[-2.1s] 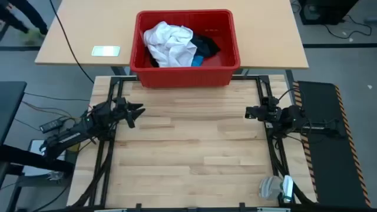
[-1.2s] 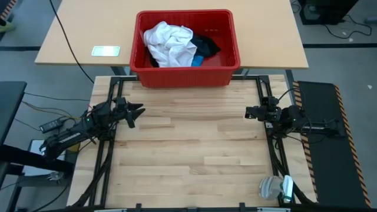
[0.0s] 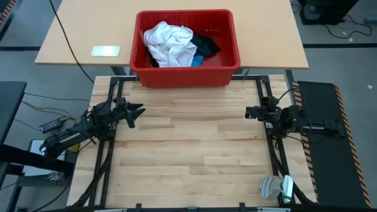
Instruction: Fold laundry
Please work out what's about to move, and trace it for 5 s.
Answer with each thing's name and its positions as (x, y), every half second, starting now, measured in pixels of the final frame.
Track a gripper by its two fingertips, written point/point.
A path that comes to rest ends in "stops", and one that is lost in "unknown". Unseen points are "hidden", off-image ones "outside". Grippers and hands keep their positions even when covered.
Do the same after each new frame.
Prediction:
robot's left gripper: (144, 106)/(146, 110) (144, 104)/(145, 108) (143, 101)/(144, 105) (142, 100)/(144, 104) (141, 102)/(142, 109) (127, 88)/(128, 96) (143, 86)/(145, 92) (149, 91)/(151, 96) (150, 91)/(153, 95) (151, 94)/(154, 99) (151, 97)/(154, 101)
robot's right gripper: (246, 108)/(245, 108) (246, 108)/(245, 108) (246, 103)/(245, 103) (247, 97)/(247, 96) (252, 89)/(253, 88) (238, 82)/(238, 82) (199, 62)/(199, 61) (178, 50)/(178, 50) (170, 40)/(171, 38) (169, 49)/(175, 43) (178, 63)/(183, 58)

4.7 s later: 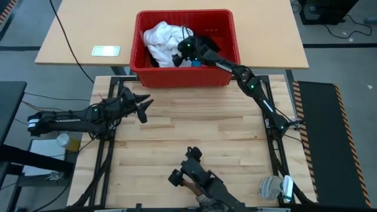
white shirt: (170, 45) (169, 46) (168, 46) (178, 50) (193, 108) (198, 152) (191, 154) (191, 154) (196, 152) stops
robot's left gripper: (151, 96)/(154, 100) (152, 98)/(154, 103) (151, 97)/(154, 102) (150, 95)/(153, 100) (149, 92)/(152, 98) (158, 102)/(161, 112) (168, 126)/(167, 134) (169, 131)/(170, 138) (163, 130)/(164, 137) (164, 141)/(164, 148) (166, 143)/(167, 151)
robot's right gripper: (173, 57)/(179, 51) (180, 60)/(181, 59) (177, 36)/(177, 36) (187, 28)/(187, 28) (219, 60)/(219, 60) (193, 113)/(193, 112) (219, 131)/(220, 124) (206, 140)/(208, 131) (232, 142)/(232, 141) (223, 144)/(225, 141) (192, 169)/(193, 162)

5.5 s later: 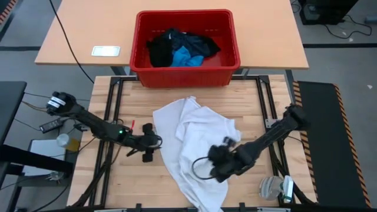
white shirt: (197, 149) (198, 148) (199, 147) (199, 147) (198, 146) (193, 141) (188, 136) (187, 137) (187, 137) (186, 136) (185, 131)
robot's left gripper: (161, 140)/(161, 148) (164, 142)/(164, 150) (157, 135)/(158, 142) (169, 148)/(168, 156) (180, 157)/(179, 166) (169, 153)/(169, 154) (154, 126)/(154, 128) (167, 160)/(163, 171) (168, 173)/(165, 180) (162, 174)/(162, 174) (151, 139)/(151, 139)
robot's right gripper: (214, 159)/(216, 153) (209, 165)/(210, 159) (236, 167)/(239, 161) (222, 163)/(225, 157) (212, 174)/(215, 168) (211, 180)/(213, 174) (210, 179)/(211, 174) (212, 170)/(214, 165) (212, 170)/(214, 165) (210, 170)/(212, 165) (210, 164)/(212, 158)

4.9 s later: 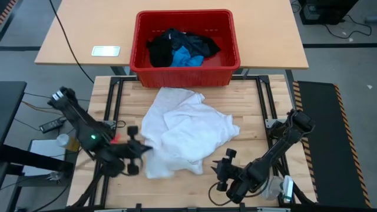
robot's left gripper: (153, 146)/(153, 147) (147, 120)/(148, 124) (168, 158)/(165, 167) (183, 170)/(179, 177) (180, 167)/(175, 173) (167, 170)/(167, 170) (164, 145)/(164, 146) (164, 137)/(164, 137) (167, 132)/(167, 132) (178, 133)/(178, 133) (175, 134)/(175, 134)
robot's right gripper: (212, 166)/(213, 161) (201, 164)/(204, 153) (205, 162)/(207, 152) (213, 162)/(216, 153) (213, 167)/(216, 158) (211, 169)/(213, 161) (201, 171)/(203, 163) (190, 164)/(193, 156) (185, 161)/(190, 154) (183, 157)/(188, 150) (184, 160)/(189, 153)

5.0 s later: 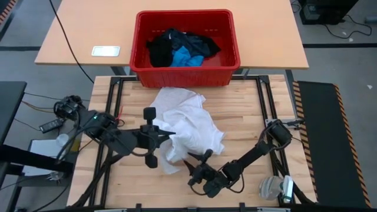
white shirt: (184, 128) (185, 128) (186, 130) (180, 137) (183, 140) (186, 142) (190, 148) (191, 160) (183, 138) (179, 112) (174, 87)
robot's left gripper: (175, 134)/(175, 134) (178, 131)/(178, 132) (177, 131)/(177, 132) (155, 142)/(155, 142) (146, 157)/(146, 157) (155, 159)/(155, 159) (146, 170)/(146, 170) (123, 159)/(123, 159) (101, 86)/(101, 87) (96, 46)/(96, 46) (106, 61)/(106, 62)
robot's right gripper: (184, 160)/(189, 153) (188, 157)/(193, 151) (192, 153)/(192, 152) (200, 164)/(200, 163) (220, 171)/(220, 170) (234, 151)/(234, 151) (236, 173)/(236, 172) (249, 163)/(249, 162) (259, 98)/(259, 97) (253, 57)/(253, 57) (243, 61)/(244, 60)

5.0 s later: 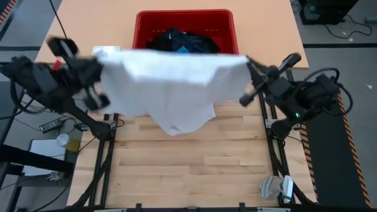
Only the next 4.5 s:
white shirt: (174, 87) (178, 112) (182, 138) (186, 164) (187, 153) (187, 143) (185, 137) stops
robot's left gripper: (106, 61)/(106, 62) (146, 163)/(146, 164) (158, 185)/(158, 186) (149, 191)/(148, 191) (160, 146)/(160, 146) (150, 110)/(150, 110) (145, 107)/(145, 108) (144, 102)/(146, 111) (150, 140)/(149, 150) (145, 149)/(146, 158)
robot's right gripper: (243, 61)/(244, 60) (231, 148)/(231, 147) (227, 195)/(226, 195) (228, 200)/(228, 199) (221, 147)/(221, 146) (221, 119)/(221, 119) (209, 106)/(210, 104) (218, 107)/(221, 98) (208, 137)/(210, 128) (204, 142)/(207, 134)

